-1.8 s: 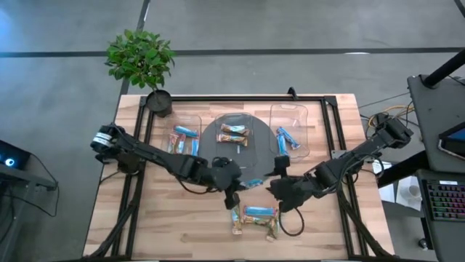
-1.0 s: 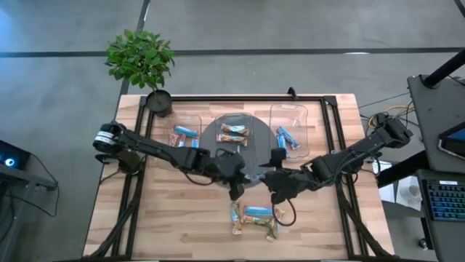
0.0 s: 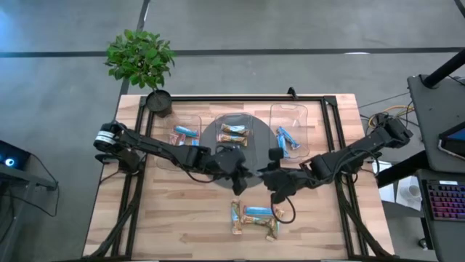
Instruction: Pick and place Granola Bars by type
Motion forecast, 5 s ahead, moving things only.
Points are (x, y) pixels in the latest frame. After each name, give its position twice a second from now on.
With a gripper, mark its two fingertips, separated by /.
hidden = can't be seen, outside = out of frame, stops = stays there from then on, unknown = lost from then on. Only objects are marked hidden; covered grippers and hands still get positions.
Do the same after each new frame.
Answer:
dark blue granola bar: (260, 174) (276, 153) (292, 132) stops
brown granola bar: (236, 218) (236, 218) (236, 218) (236, 218) (236, 218) (236, 218) (236, 218) (236, 218) (236, 218) (236, 217) (236, 208)
robot's left gripper: (250, 169)/(251, 170) (238, 164)/(242, 169) (235, 172)/(239, 177) (226, 183)/(229, 188) (230, 201)/(234, 203) (234, 210)/(240, 211) (226, 212)/(231, 213) (222, 208)/(227, 209) (223, 211)/(231, 212) (221, 217)/(230, 219) (231, 198)/(233, 198)
robot's right gripper: (258, 175)/(258, 172) (269, 152)/(269, 151) (295, 132)/(297, 130) (280, 157)/(282, 147) (287, 168)/(291, 159) (287, 166)/(291, 157) stops

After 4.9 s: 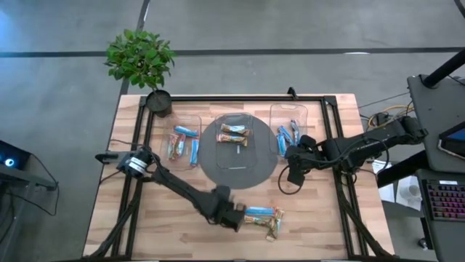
brown granola bar: (235, 213) (239, 188) (243, 163) (247, 138) stops
green and gold granola bar: (275, 225) (275, 225) (275, 225) (275, 225) (275, 225) (273, 223) (264, 202) (246, 173) (226, 146) stops
robot's left gripper: (227, 207)/(229, 207) (235, 138)/(237, 138) (233, 145)/(239, 147) (227, 182)/(232, 187) (215, 199)/(220, 205) (213, 204)/(218, 209) (213, 204)/(218, 209) (214, 202)/(219, 207) (214, 202)/(219, 207) (216, 196)/(221, 201) (215, 199)/(220, 205)
robot's right gripper: (288, 165)/(291, 156) (287, 162)/(291, 152) (287, 170)/(289, 160) (289, 211)/(285, 201) (280, 223)/(275, 214) (281, 226)/(276, 218) (280, 222)/(280, 221) (243, 144)/(244, 143) (240, 160)/(243, 152) (271, 209)/(270, 199) (264, 215)/(265, 205)

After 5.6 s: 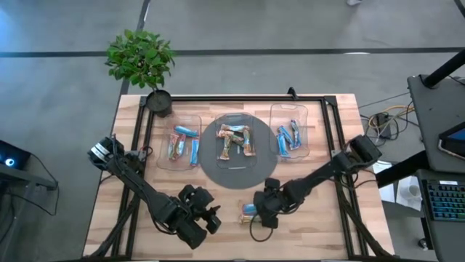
light blue and red granola bar: (258, 208) (248, 198) (214, 173) (184, 154) (179, 163) stops
robot's left gripper: (215, 200)/(220, 206) (210, 194)/(215, 198) (191, 190)/(195, 196) (184, 190)/(187, 197) (181, 194)/(183, 202) (187, 193)/(190, 200) (212, 200)/(213, 207) (237, 207)/(237, 214) (249, 217)/(249, 225) stops
robot's right gripper: (261, 209)/(262, 200) (259, 206)/(259, 204) (217, 169)/(218, 168) (182, 151)/(183, 150) (203, 168)/(205, 159) (247, 206)/(247, 195) (289, 204)/(295, 197) (299, 197)/(305, 190) (299, 193)/(304, 186) (295, 192)/(299, 184) (295, 192)/(299, 184)

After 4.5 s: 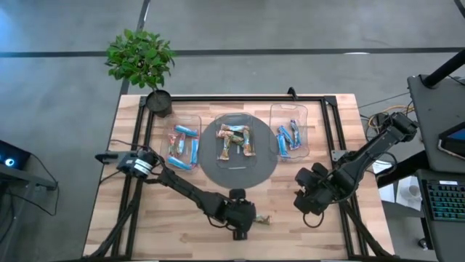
green and gold granola bar: (255, 219) (255, 218) (259, 210) (241, 140) (238, 146) (238, 151) (238, 156) stops
robot's left gripper: (250, 212)/(251, 219) (248, 214)/(249, 221) (252, 212)/(253, 214) (239, 145)/(242, 145) (240, 146)/(245, 145) (240, 139)/(247, 146) (248, 159)/(247, 168) (214, 142)/(212, 149) (188, 143)/(184, 151) (183, 149)/(178, 155) (183, 150)/(178, 156)
robot's right gripper: (295, 192)/(299, 184) (295, 192)/(299, 184) (291, 182)/(296, 175) (290, 172)/(296, 166) (290, 172)/(296, 166) (293, 147)/(298, 137) (302, 143)/(303, 134) (303, 136)/(303, 130) (315, 145)/(312, 139) (307, 152)/(305, 146) (294, 159)/(294, 154)

